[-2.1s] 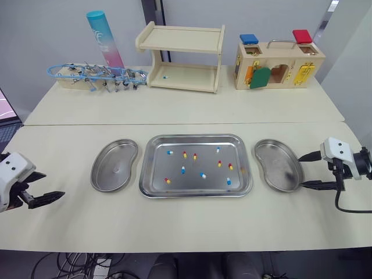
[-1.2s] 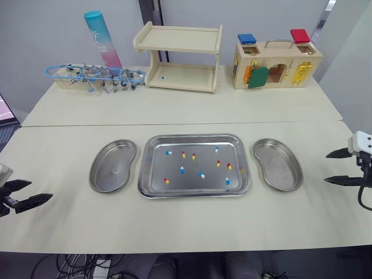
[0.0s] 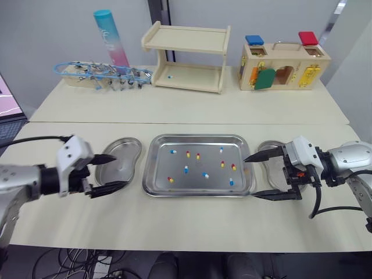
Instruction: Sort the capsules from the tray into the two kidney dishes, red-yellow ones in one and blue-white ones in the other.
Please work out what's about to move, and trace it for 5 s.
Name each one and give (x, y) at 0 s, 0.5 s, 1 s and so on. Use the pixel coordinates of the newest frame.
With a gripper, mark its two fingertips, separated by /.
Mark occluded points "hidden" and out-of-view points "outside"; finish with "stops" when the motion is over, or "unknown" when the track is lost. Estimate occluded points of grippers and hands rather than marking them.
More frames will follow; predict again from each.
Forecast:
red-yellow capsule: (170, 180) (171, 179) (171, 179) (172, 179) (159, 164) (129, 152) (109, 163) (107, 170) stops
left gripper: (117, 158)/(130, 183) (157, 167)/(155, 182) (173, 171)/(167, 184) (175, 174)/(172, 183) (160, 163)/(159, 166) (130, 150)/(130, 154) (101, 150)/(110, 157) (57, 151)/(82, 161) (18, 173)/(49, 181) (11, 189)/(42, 195) (11, 189)/(41, 195)
right gripper: (244, 161)/(251, 194) (236, 163)/(239, 197) (233, 165)/(236, 199) (234, 164)/(237, 198) (234, 159)/(236, 193) (223, 151)/(225, 185) (215, 148)/(217, 180) (240, 144)/(239, 174) (293, 148)/(287, 173) (316, 155)/(307, 177) (316, 157)/(309, 178)

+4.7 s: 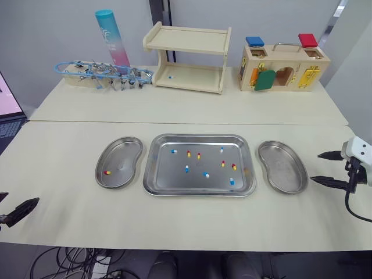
blue-white capsule: (174, 151) (174, 151) (174, 151) (174, 151) (174, 151) (174, 151) (171, 151) (169, 141) (245, 141) (294, 167) (279, 177)
left gripper: (9, 193)/(40, 198) (12, 187)/(42, 193) (59, 175)/(85, 188) (107, 163)/(127, 182) (116, 162)/(137, 180) (116, 167)/(136, 186) (120, 168)/(139, 188) (127, 165)/(146, 186) (177, 166)/(186, 202) (200, 163)/(206, 201) (182, 160)/(188, 194)
right gripper: (317, 156)/(309, 177) (316, 158)/(309, 179) (272, 150)/(267, 173) (228, 142)/(225, 166) (194, 144)/(191, 155) (173, 144)/(170, 153) (171, 148)/(169, 153) (169, 139)/(169, 142) (245, 140)/(245, 144) (294, 166)/(292, 169) (306, 146)/(288, 164)

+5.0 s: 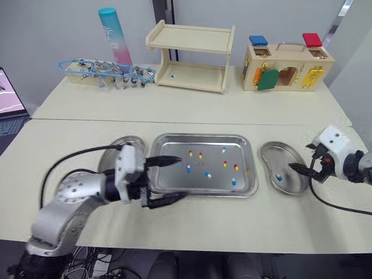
blue-white capsule: (188, 169) (188, 169) (188, 169) (188, 169) (187, 169) (187, 169) (186, 169) (186, 168) (191, 165) (229, 160) (279, 164)
left gripper: (182, 160)/(188, 194) (99, 177)/(115, 199) (38, 189)/(62, 202) (69, 181)/(88, 201) (101, 173)/(113, 199) (114, 173)/(125, 201) (123, 175)/(133, 205) (126, 174)/(136, 204) (133, 170)/(142, 201) (164, 166)/(169, 201) (195, 165)/(198, 206)
right gripper: (306, 146)/(288, 164) (325, 162)/(314, 184) (331, 173)/(326, 199) (285, 165)/(283, 192) (238, 156)/(239, 185) (212, 157)/(211, 180) (190, 160)/(187, 175) (185, 163)/(183, 172) (189, 161)/(188, 168) (227, 158)/(227, 163) (280, 160)/(278, 165)

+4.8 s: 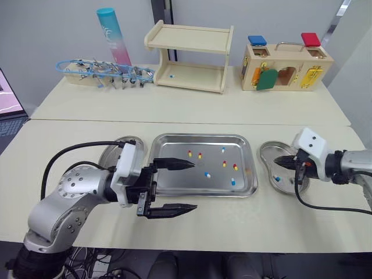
blue-white capsule: (276, 161) (284, 168) (290, 174) (289, 173) (290, 174) (291, 175) (292, 176) (292, 175) (291, 175) stops
red-yellow capsule: (190, 153) (191, 153) (191, 153) (190, 153) (191, 153) (192, 153) (194, 153) (193, 153) (193, 153) (182, 149) (164, 142)
left gripper: (195, 165)/(198, 206) (195, 165)/(199, 205) (173, 162)/(180, 195) (87, 148)/(108, 162) (113, 145)/(130, 162) (138, 142)/(152, 163) (167, 142)/(176, 160) (188, 146)/(192, 159) (194, 148)/(199, 160) (184, 145)/(187, 154) (165, 139)/(167, 144)
right gripper: (274, 160)/(274, 162) (289, 160)/(284, 170) (304, 158)/(295, 177) (311, 152)/(303, 176) (292, 152)/(284, 178) (273, 153)/(266, 180) (262, 155)/(253, 183) (261, 160)/(252, 188) (262, 164)/(252, 192) (260, 163)/(250, 191) (256, 160)/(247, 189)

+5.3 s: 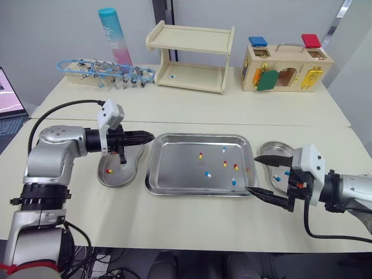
red-yellow capsule: (153, 138) (114, 152) (113, 176) (113, 176) (113, 176) (113, 176) (113, 176) (112, 176) (113, 175) (115, 174) (116, 174)
left gripper: (154, 136)/(154, 138) (115, 151)/(115, 153) (106, 148)/(121, 155) (70, 151)/(92, 158) (40, 156)/(66, 164) (30, 173)/(58, 180) (20, 190)/(50, 195) (60, 162)/(84, 174) (112, 182)/(126, 206) (120, 187)/(135, 214) (129, 184)/(143, 215)
right gripper: (253, 159)/(245, 187) (223, 153)/(221, 188) (212, 159)/(212, 194) (230, 158)/(229, 190) (252, 158)/(249, 188) (287, 165)/(281, 191) (323, 171)/(312, 194) (314, 166)/(305, 189) (273, 150)/(269, 179) (225, 166)/(223, 187) (212, 173)/(205, 184)

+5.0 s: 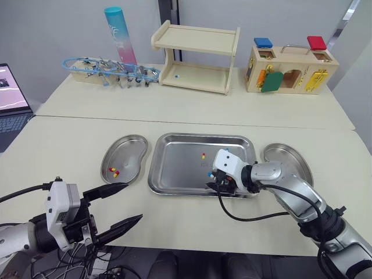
blue-white capsule: (210, 175) (228, 171) (246, 167) hidden hidden (303, 180) (304, 180) (305, 181) (305, 181) hidden hidden
left gripper: (129, 184)/(143, 215) (143, 178)/(155, 212) (157, 173)/(167, 209) (168, 171)/(176, 210) (176, 172)/(183, 214) (93, 156)/(114, 175) (46, 175)/(74, 185) (64, 163)/(89, 176) (126, 147)/(144, 166) (178, 145)/(188, 160) (199, 149)/(204, 158)
right gripper: (212, 173)/(205, 184) (228, 169)/(224, 177) (245, 165)/(243, 170) (268, 160)/(262, 168) (296, 154)/(280, 170) (311, 151)/(300, 175) (324, 165)/(315, 188) (316, 164)/(306, 187) (283, 163)/(275, 190) (259, 165)/(250, 194) (255, 167)/(245, 196)

